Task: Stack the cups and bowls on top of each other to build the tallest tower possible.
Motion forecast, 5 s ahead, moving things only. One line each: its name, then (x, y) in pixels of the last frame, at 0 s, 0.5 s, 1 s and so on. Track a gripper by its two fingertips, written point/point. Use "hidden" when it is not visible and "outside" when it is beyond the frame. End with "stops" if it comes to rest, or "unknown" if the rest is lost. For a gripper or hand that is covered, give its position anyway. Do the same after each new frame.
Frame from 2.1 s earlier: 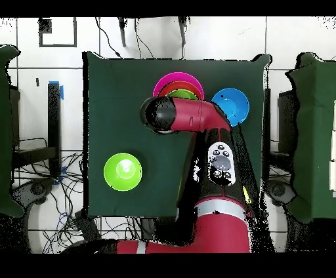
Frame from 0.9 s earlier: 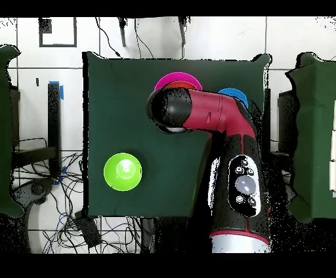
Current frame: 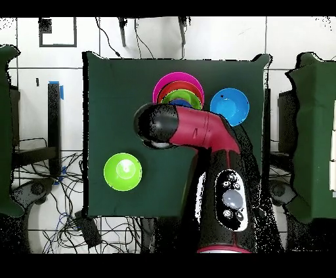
gripper: (158, 128)/(169, 129) (147, 138)/(159, 138) (134, 142)/(145, 143) (129, 142)/(140, 144) (130, 144)/(141, 146) (132, 147)/(142, 149) (133, 149)/(143, 151) (138, 153)/(148, 155) (141, 162)/(150, 163) (142, 172)/(152, 173) (140, 175)/(150, 175)

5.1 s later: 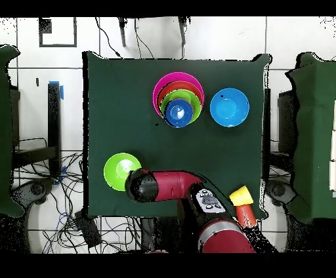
lime green bowl: (123, 172) (123, 172) (123, 172) (128, 175) (129, 176) (129, 176) (129, 176) (129, 176) (131, 176) (134, 178) (131, 180)
gripper: (140, 175)/(150, 175) (130, 175)/(140, 175) (125, 177)/(134, 177) (126, 186)/(136, 185) (128, 187)/(138, 186) (128, 179)/(138, 178) (132, 171)/(142, 171) (136, 174)/(146, 174) stops

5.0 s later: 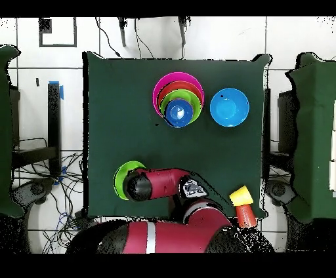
lime green bowl: (131, 180) (129, 173) (129, 173) (129, 173) (128, 173) (126, 173) (126, 169) (137, 156) (146, 145) (148, 135) (148, 130)
gripper: (138, 172)/(148, 172) (144, 163)/(154, 163) (146, 161)/(156, 161) (140, 167)/(149, 167) (138, 168)/(147, 167) (143, 168)/(143, 168) (142, 165)/(143, 165) (155, 154)/(155, 154) (166, 146)/(166, 146) (169, 137)/(169, 137) (169, 132)/(169, 132)

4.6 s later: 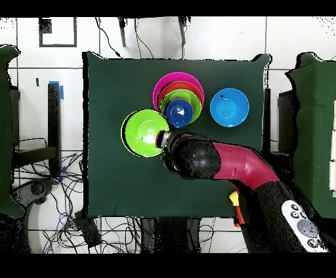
lime green bowl: (148, 133) (148, 129) (147, 126) (150, 119) (155, 117) (158, 118) (165, 114) (175, 106) (181, 108) (185, 111) (185, 112)
gripper: (168, 136)/(168, 136) (169, 132)/(169, 132) (167, 129)/(167, 129) (170, 122)/(170, 122) (175, 120)/(175, 120) (180, 123)/(180, 123) (185, 116)/(185, 116) (194, 109)/(194, 109) (201, 109)/(201, 109) (204, 112)/(204, 112) (205, 113)/(205, 113)

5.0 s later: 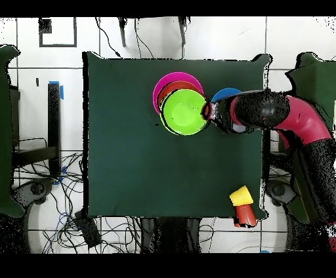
lime green bowl: (185, 112) (185, 112) (182, 112) (178, 110) (174, 107) (178, 105) (182, 104) (184, 107) (187, 116) stops
gripper: (205, 113)/(205, 113) (204, 113)/(204, 113) (202, 113)/(202, 113) (197, 110)/(197, 110) (193, 107)/(193, 107) (196, 102)/(196, 102) (201, 101)/(201, 101) (199, 100)/(203, 101) (198, 99)/(208, 100) (198, 97)/(208, 99) (200, 95)/(210, 96)

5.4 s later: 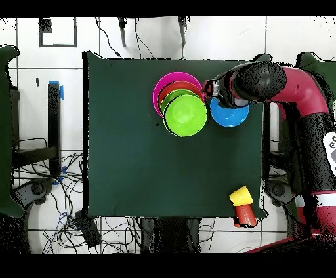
light blue bowl: (229, 108) (229, 108) (229, 108) (229, 108) (229, 108) (229, 108) (229, 108) (229, 108) (229, 109) (229, 114) (231, 119)
gripper: (206, 90)/(216, 89) (210, 85)/(221, 85) (212, 83)/(222, 83) (203, 82)/(212, 81) (200, 79)/(210, 78) (211, 76)/(221, 76) (216, 80)/(226, 81) (219, 85)/(229, 85) (222, 86)/(232, 87) (226, 97)/(236, 98) (231, 96)/(241, 97)

